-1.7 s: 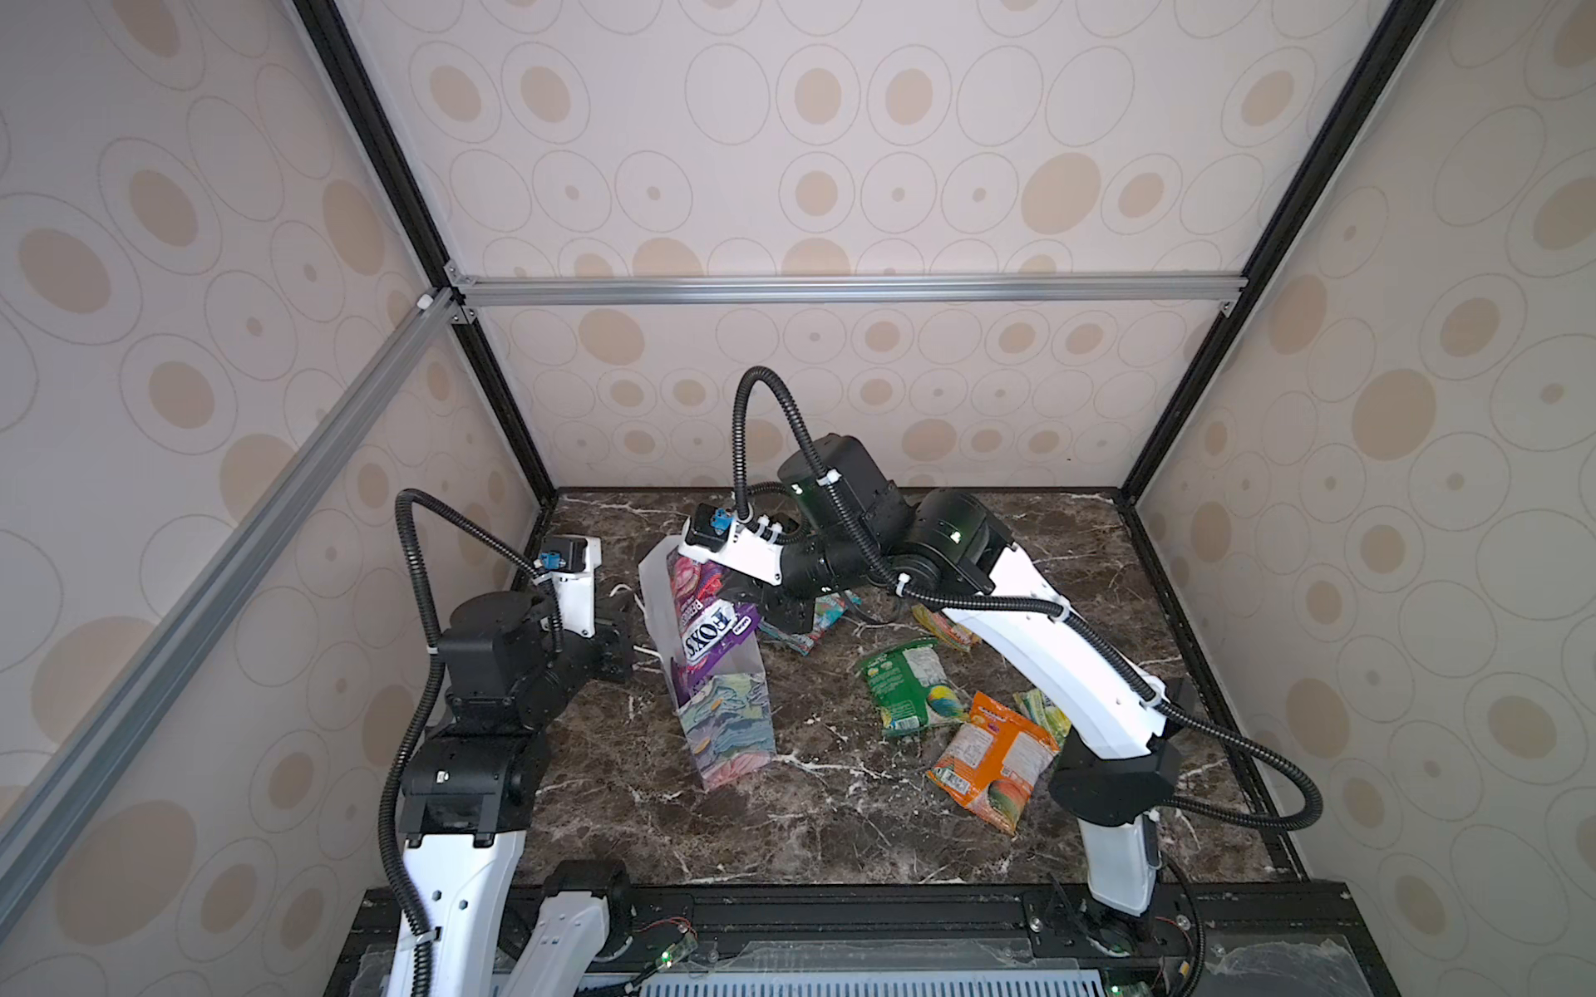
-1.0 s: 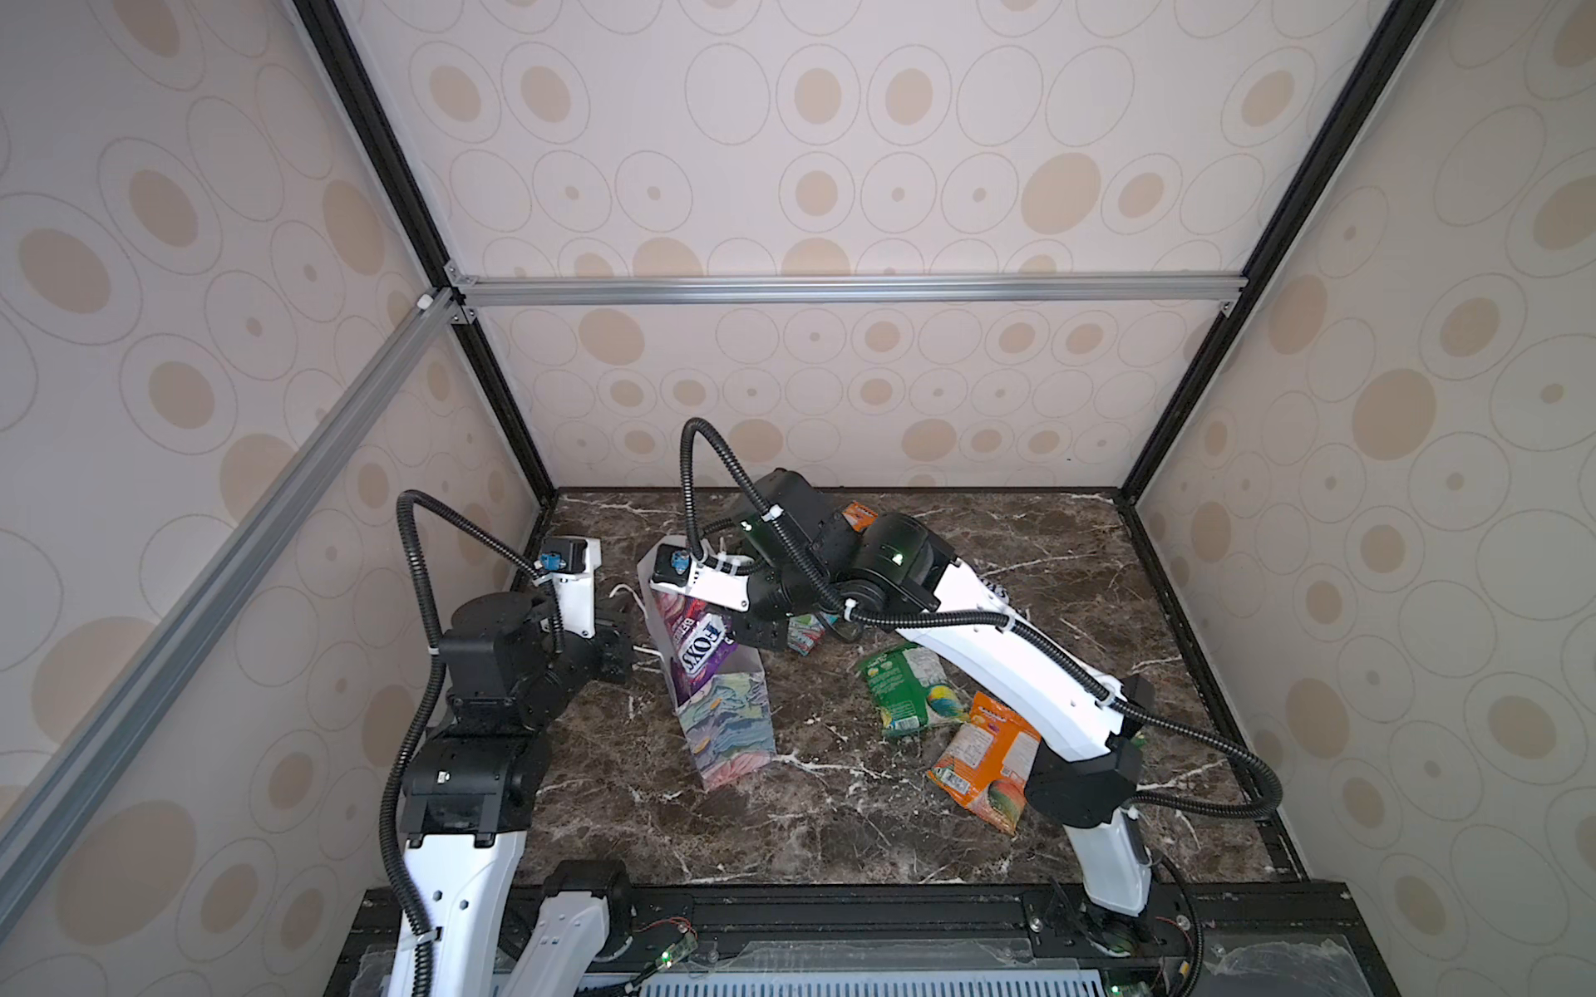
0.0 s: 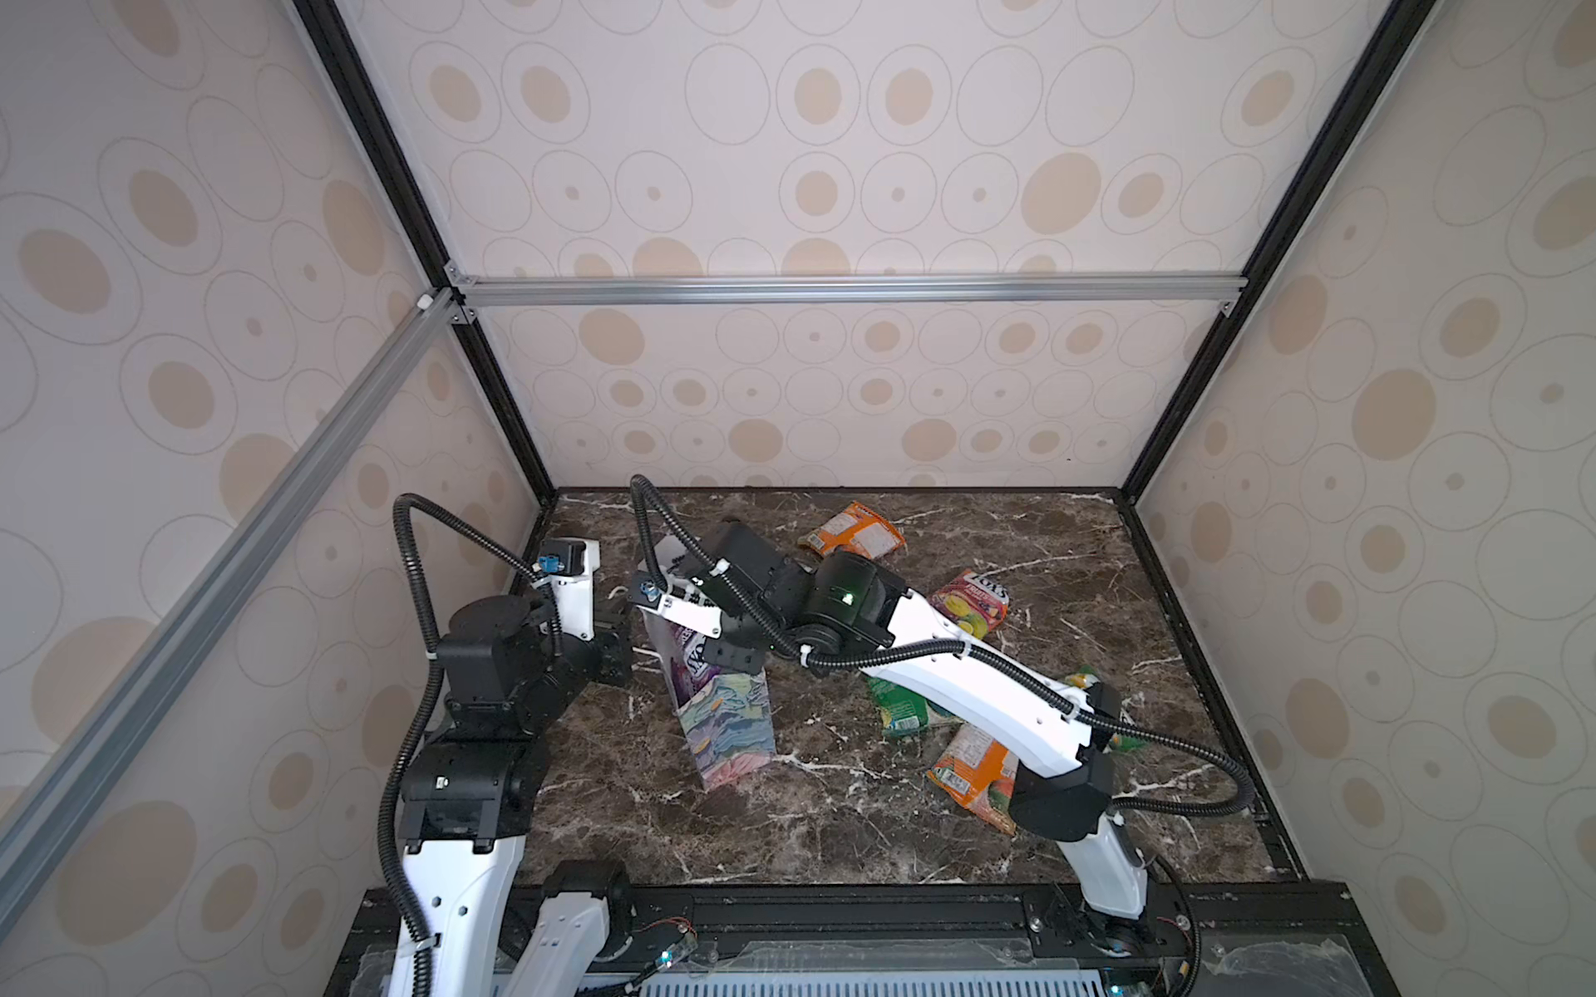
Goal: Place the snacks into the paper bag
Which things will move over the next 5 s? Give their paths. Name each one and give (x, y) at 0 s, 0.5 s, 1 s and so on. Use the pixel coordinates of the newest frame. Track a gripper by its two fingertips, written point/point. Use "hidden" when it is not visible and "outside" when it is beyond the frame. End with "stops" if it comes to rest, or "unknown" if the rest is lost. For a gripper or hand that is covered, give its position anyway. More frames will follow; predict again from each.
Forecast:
robot's right gripper: (705, 616)/(705, 616) (703, 616)/(705, 610) (697, 617)/(699, 612) (765, 617)/(773, 603) (889, 634)/(900, 626) (967, 646)/(986, 642) (974, 674)/(1000, 673) (952, 677)/(976, 677) (935, 656)/(961, 661) (916, 656)/(943, 662) (915, 653)/(941, 660)

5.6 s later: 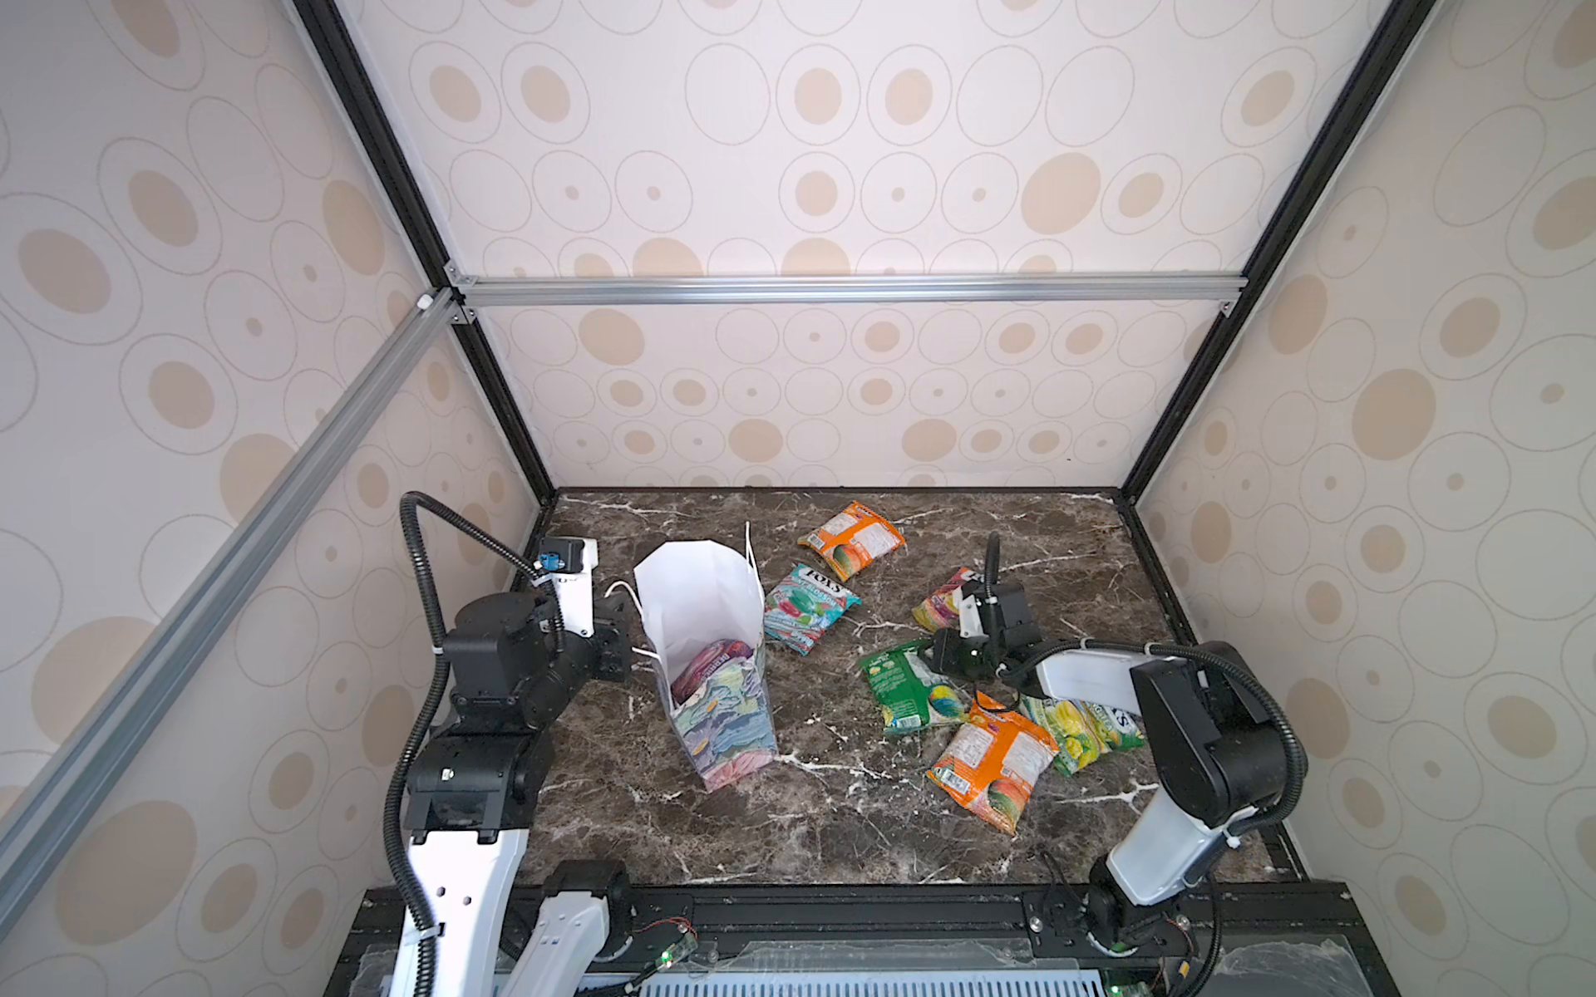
green snack packet: (910, 688) (912, 689) (918, 689) (928, 679) (930, 660) (915, 645) (893, 618) (853, 589) (808, 585) (761, 571) (698, 581)
robot's right gripper: (920, 653)/(936, 657) (926, 653)/(926, 653) (927, 638)/(927, 638) (925, 636)/(925, 636) (919, 613)/(919, 613) (904, 592)/(904, 592) (891, 571)/(891, 571) (853, 532)/(853, 532) (805, 527)/(805, 527) (748, 521)/(748, 521) (681, 528)/(681, 528)

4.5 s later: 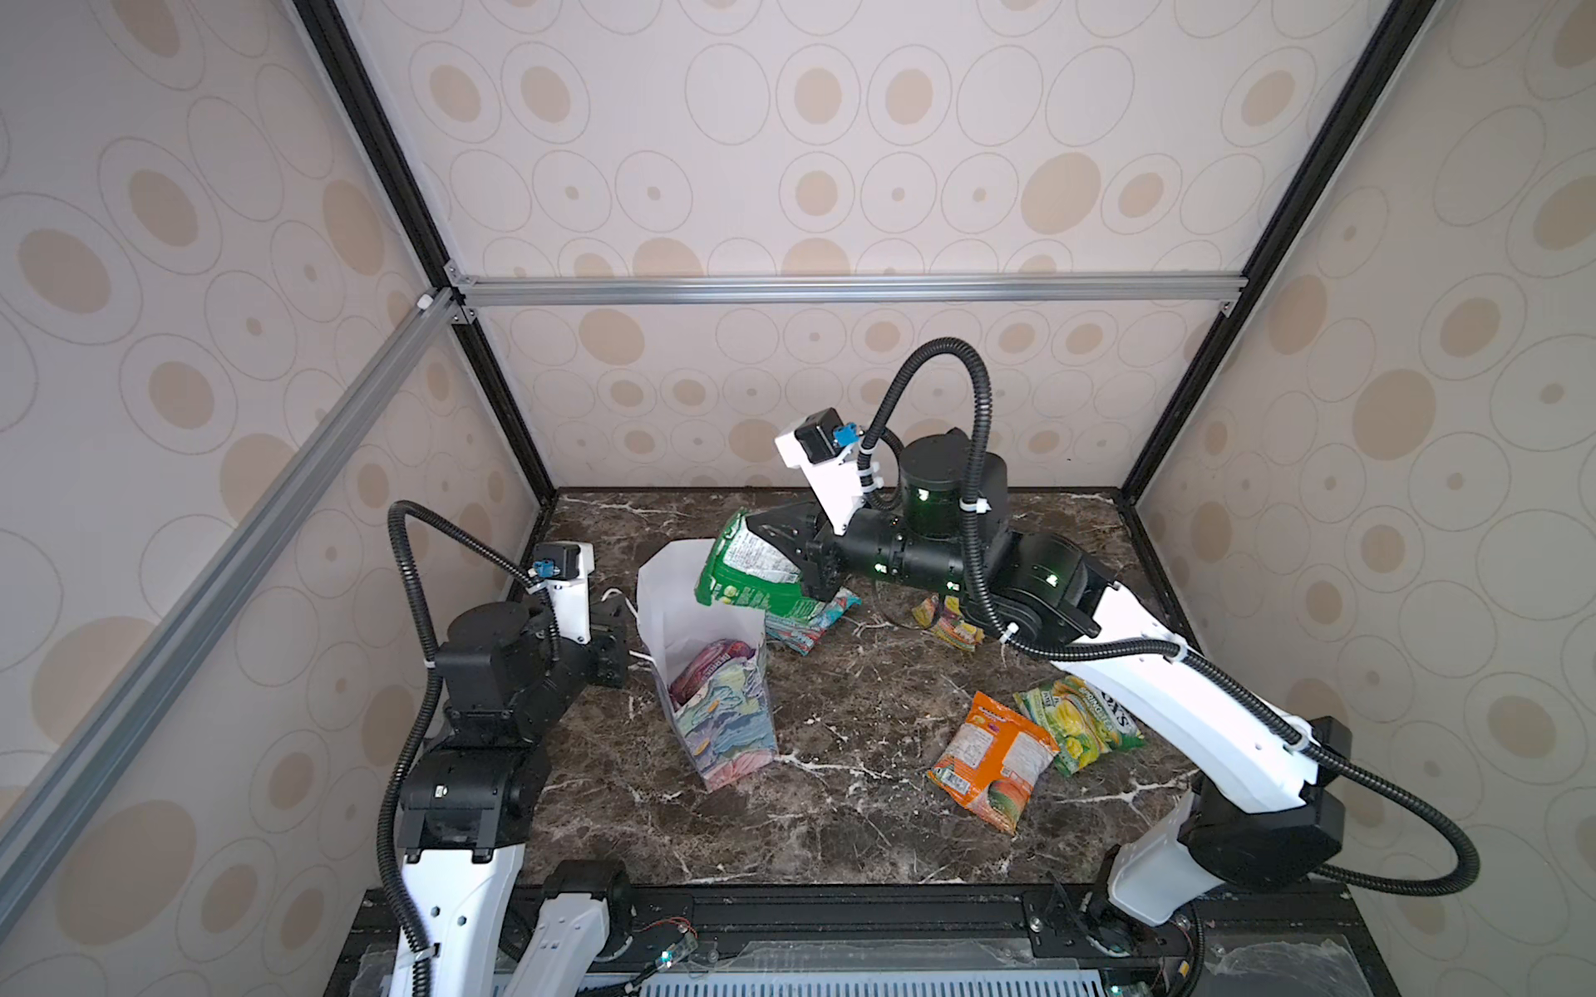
green snack packet: (761, 571) (698, 581) (705, 593) (701, 609) hidden hidden hidden (721, 648) stops
robot's right gripper: (748, 521)/(748, 521) (681, 528)/(681, 528) (683, 535)/(683, 535) (666, 554)/(666, 554) (684, 549)/(684, 549) (679, 559)/(679, 559) (673, 564)/(688, 547) (674, 579)/(691, 558) (755, 581)/(775, 561) (877, 600)/(899, 588) (953, 640)/(978, 633)

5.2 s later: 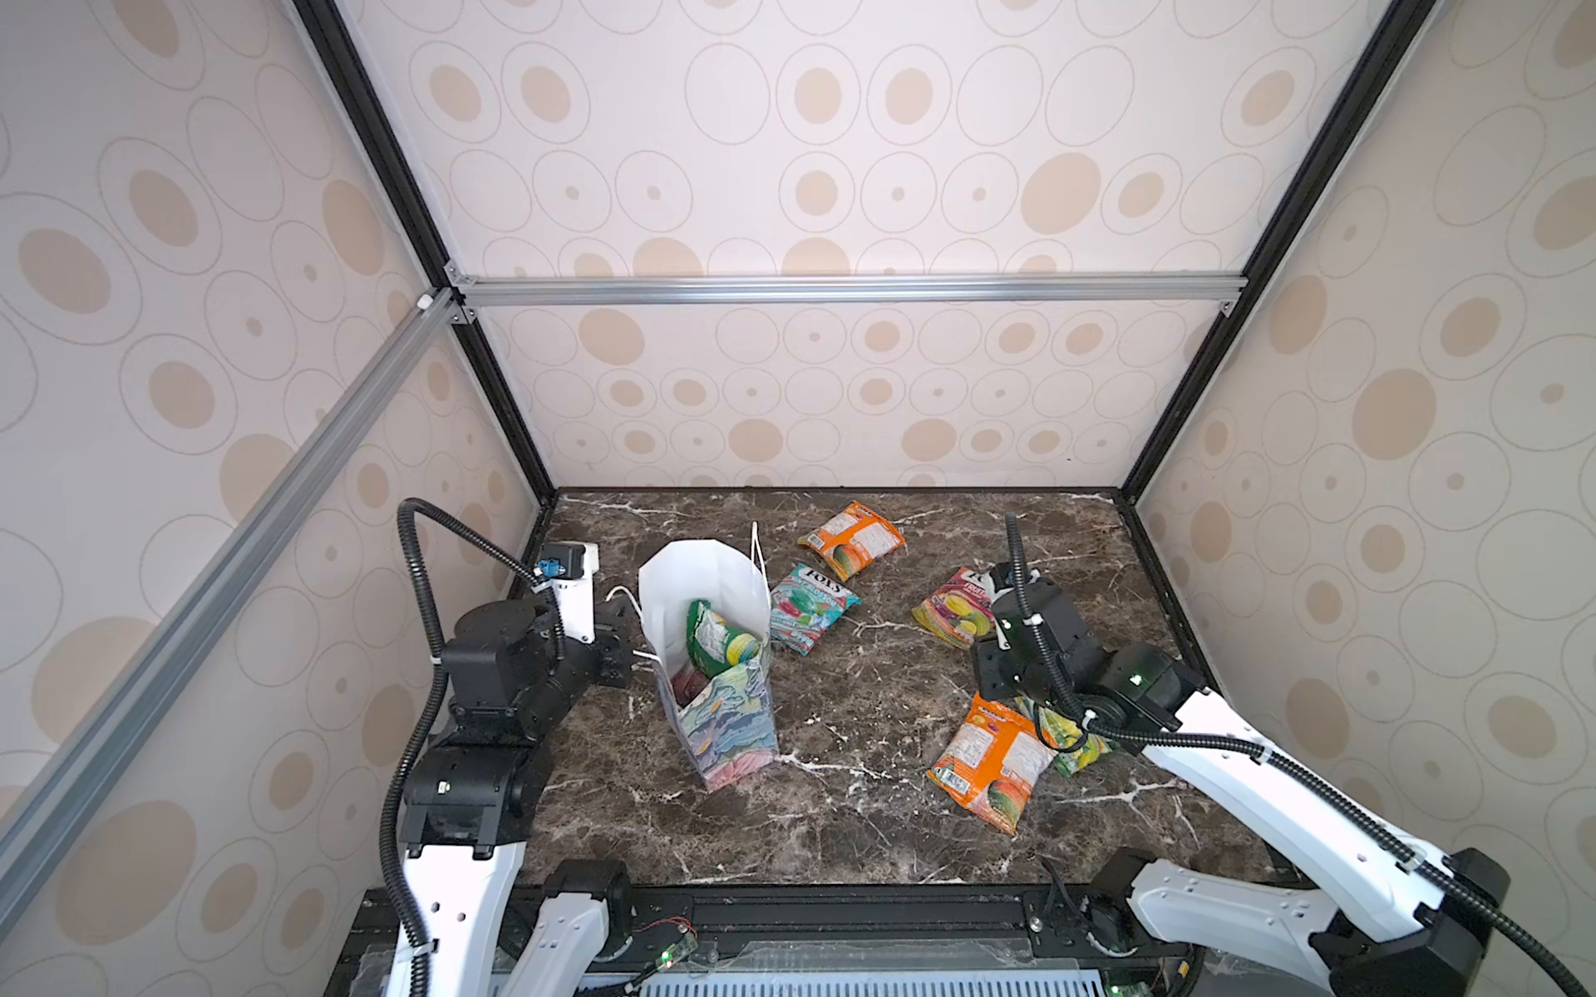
orange Fox's candy packet: (993, 760) (993, 760) (993, 760) (993, 760) (993, 760) (990, 768) (990, 768) (988, 765) (984, 753) (979, 738) (970, 714)
robot's right gripper: (972, 651)/(997, 646) (980, 670)/(1006, 668) (972, 682)/(1000, 680) (964, 696)/(992, 694) (966, 696)/(994, 695) (969, 704)/(990, 704) (977, 702)/(981, 702) (976, 696)/(976, 696) (974, 679)/(974, 679) (971, 662)/(971, 662) (965, 645)/(965, 645)

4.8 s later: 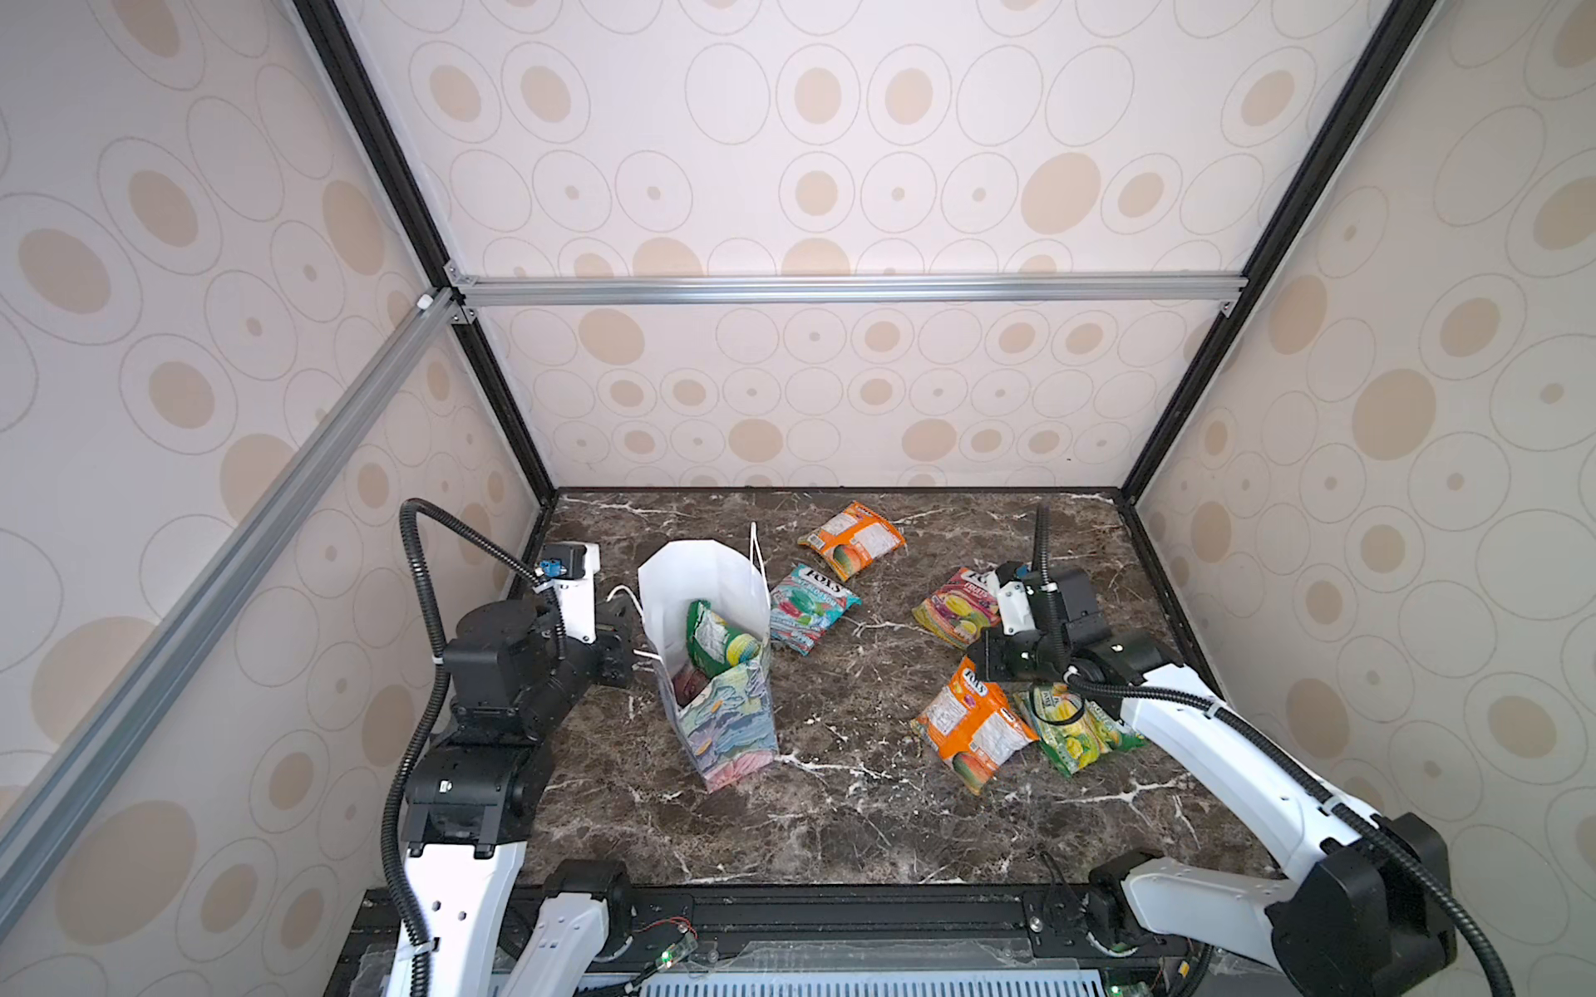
orange Fox's candy packet: (975, 723) (960, 697) (956, 667) (932, 653) (910, 631) (869, 600) (808, 586) (744, 592) (723, 648) (693, 653) (688, 653)
robot's right gripper: (969, 651)/(969, 651) (959, 637)/(959, 637) (953, 611)/(953, 611) (936, 595)/(936, 595) (914, 572)/(914, 572) (867, 544)/(867, 544) (791, 522)/(791, 522) (732, 505)/(732, 505) (696, 498)/(696, 498) (710, 525)/(728, 502) (762, 542)/(803, 512)

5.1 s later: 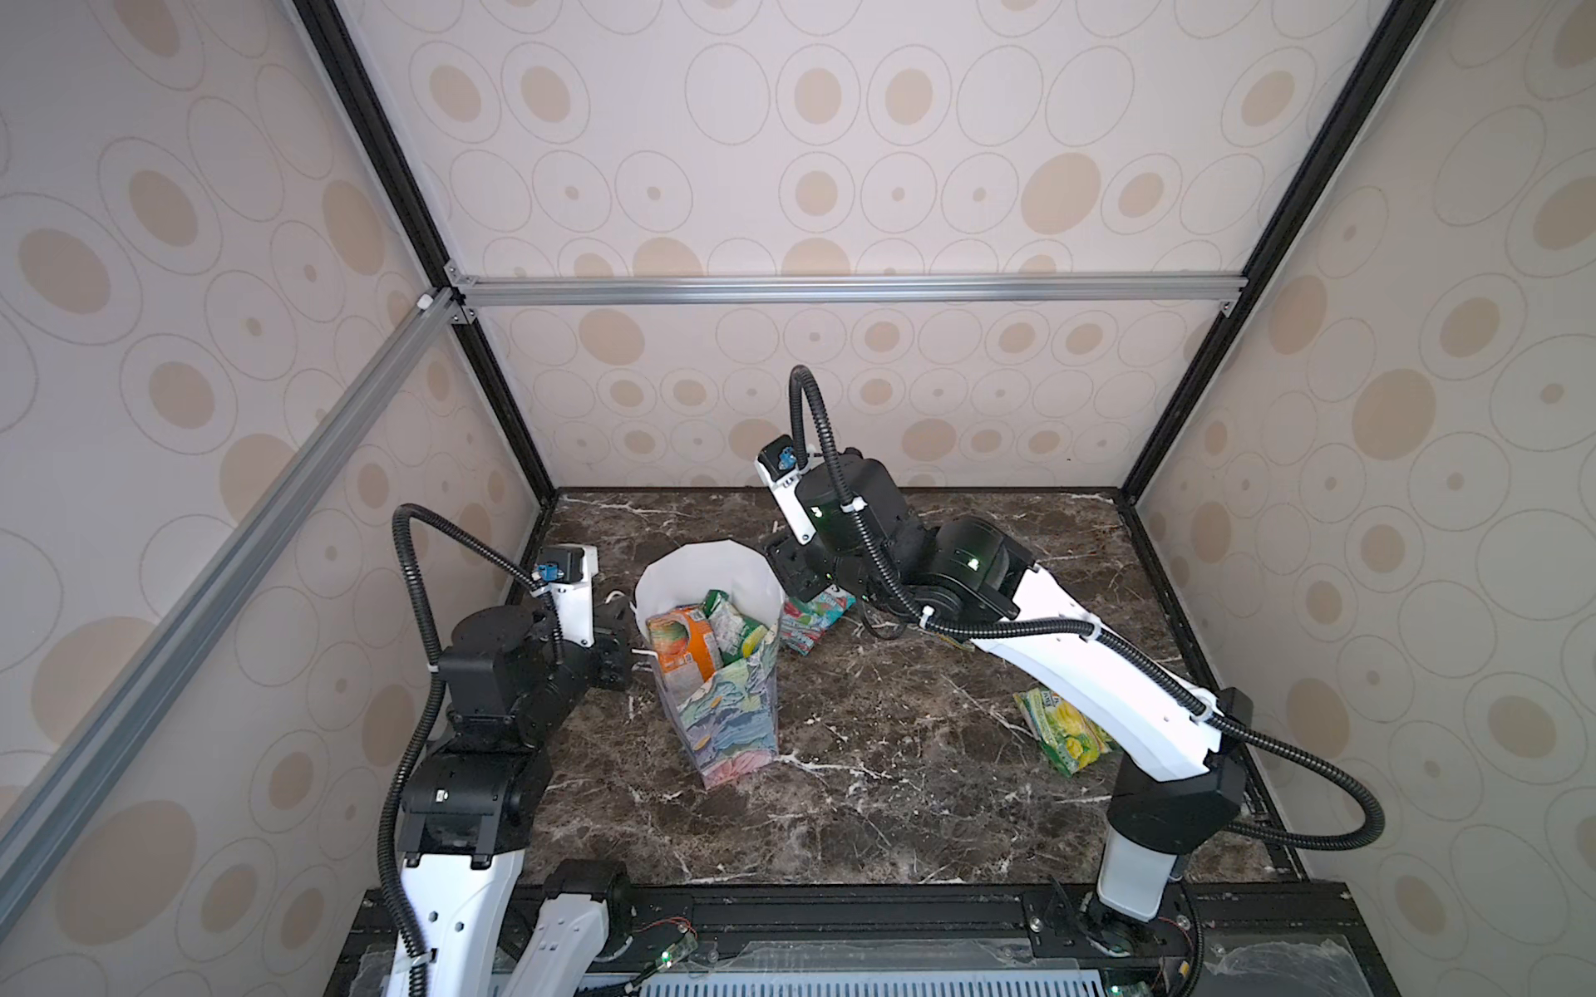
green snack packet: (733, 641) (733, 641) (730, 641) (748, 639) (771, 641) stops
orange Fox's candy packet: (688, 653) (688, 653) (685, 653) (699, 651) (721, 651) stops
patterned paper bag: (713, 663) (713, 663) (710, 663) (722, 661) (741, 663) stops
robot's left gripper: (633, 601)/(633, 601) (632, 602)/(632, 602) (634, 602)/(634, 602) (643, 567)/(643, 567) (674, 565)/(674, 565) (680, 565)/(680, 565) (662, 571)/(662, 571) (652, 575)/(652, 575) stops
robot's right gripper: (763, 541)/(804, 512) (750, 551)/(791, 524) (764, 539)/(764, 539) (768, 551)/(768, 551) (764, 556)/(764, 556) (752, 566)/(755, 563) (776, 569)/(807, 543) (905, 558)/(944, 540) (974, 636)/(1013, 622) (997, 667)/(1035, 655) (1008, 695)/(1042, 684)

